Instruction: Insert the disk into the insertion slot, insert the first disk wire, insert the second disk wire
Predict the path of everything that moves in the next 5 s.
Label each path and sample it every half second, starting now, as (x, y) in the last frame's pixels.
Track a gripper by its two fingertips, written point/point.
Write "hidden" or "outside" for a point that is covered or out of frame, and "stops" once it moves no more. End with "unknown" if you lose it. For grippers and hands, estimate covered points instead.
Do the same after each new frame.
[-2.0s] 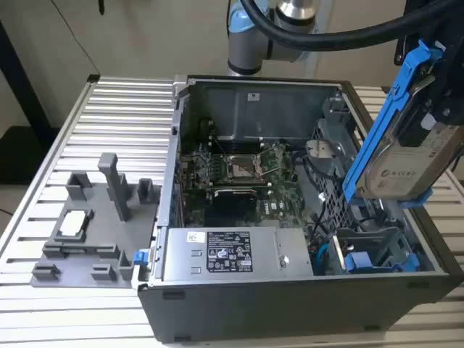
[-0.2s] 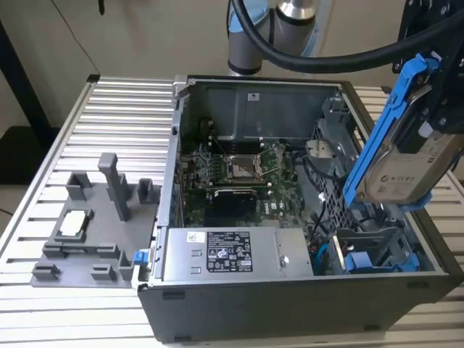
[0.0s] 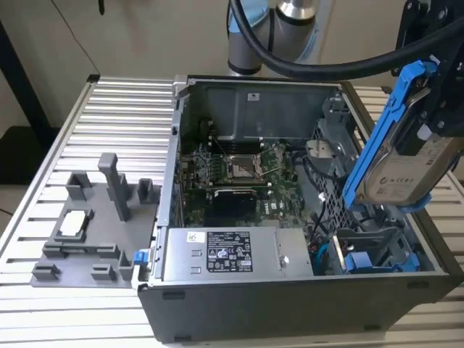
hard disk in blue caddy: (411, 146) (410, 151) (409, 156) (407, 161) (406, 166) (405, 171) (403, 176) (401, 181) (399, 186) (398, 192) (396, 197)
gripper: (383, 145)/(391, 158) (382, 149)/(389, 161) (381, 153)/(388, 165) (380, 157)/(387, 170) (379, 161)/(386, 174) (378, 166)/(384, 178) (376, 170)/(383, 182) (374, 174)/(381, 186) (373, 178)/(379, 190) (373, 181)/(379, 194) (372, 188)/(378, 201)

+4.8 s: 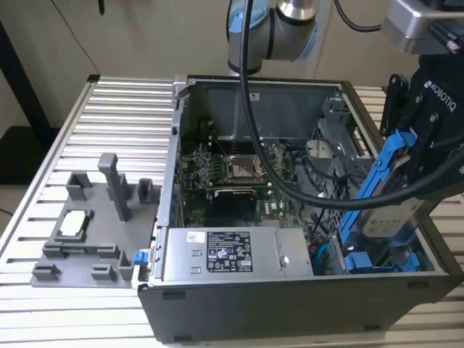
hard disk in blue caddy: (397, 195) (395, 200) (393, 206) (391, 210) (390, 215) (389, 219) (387, 222) (386, 225) (384, 229) (378, 237) (372, 246)
gripper: (373, 185)/(379, 198) (371, 191)/(377, 204) (369, 195)/(375, 207) (367, 199)/(373, 212) (364, 203)/(370, 216) (362, 208)/(367, 220) (359, 212)/(364, 224) (357, 215)/(362, 227) (357, 215)/(362, 227) (356, 212)/(363, 229) (361, 205)/(368, 222)

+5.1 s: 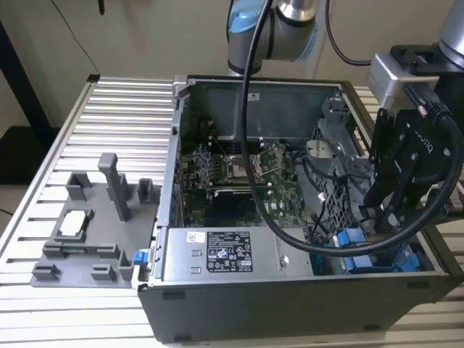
gripper: (362, 203)/(370, 220) (367, 198)/(374, 215) (375, 197)/(383, 214) (383, 195)/(391, 212) (384, 191)/(393, 208) (382, 187)/(391, 204) (383, 187)/(392, 203) (384, 186)/(393, 203) (381, 185)/(389, 201) stops

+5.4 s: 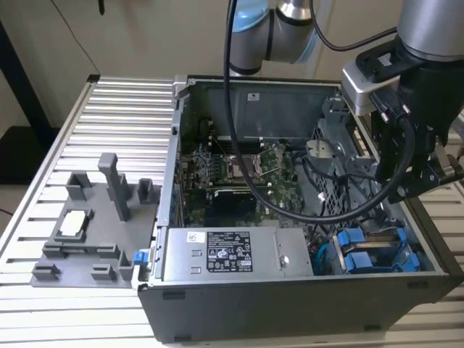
gripper: (378, 184)/(387, 200) (378, 184)/(387, 200) (379, 187)/(385, 198) (381, 190)/(383, 195) (381, 190)/(383, 195) (380, 191)/(383, 196) (380, 193)/(382, 198) (380, 195)/(382, 200) (380, 197)/(383, 202) (383, 200)/(386, 205) (388, 201)/(391, 206)

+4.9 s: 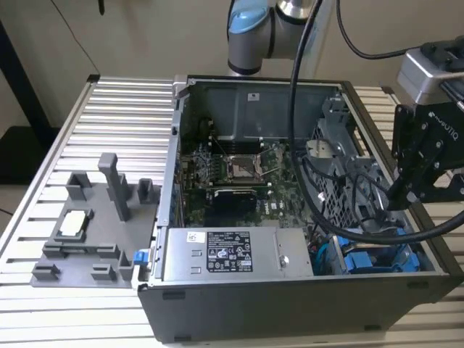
gripper: (387, 201)/(390, 206) (389, 202)/(392, 207) (387, 202)/(390, 207) (386, 202)/(389, 207) (386, 204)/(389, 209) (388, 209)/(390, 215) (386, 210)/(389, 215) (386, 211)/(388, 216) (384, 213)/(386, 218) (382, 215)/(384, 220) (381, 216)/(383, 221)

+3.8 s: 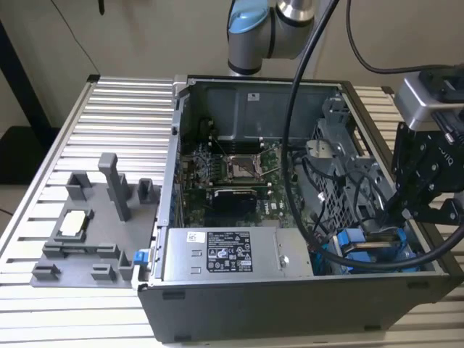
gripper: (385, 212)/(387, 217) (383, 214)/(385, 219) (382, 216)/(384, 221) (381, 217)/(383, 222) (381, 218)/(383, 223) (380, 219)/(382, 224) (380, 220)/(382, 225) (380, 221)/(382, 226) stops

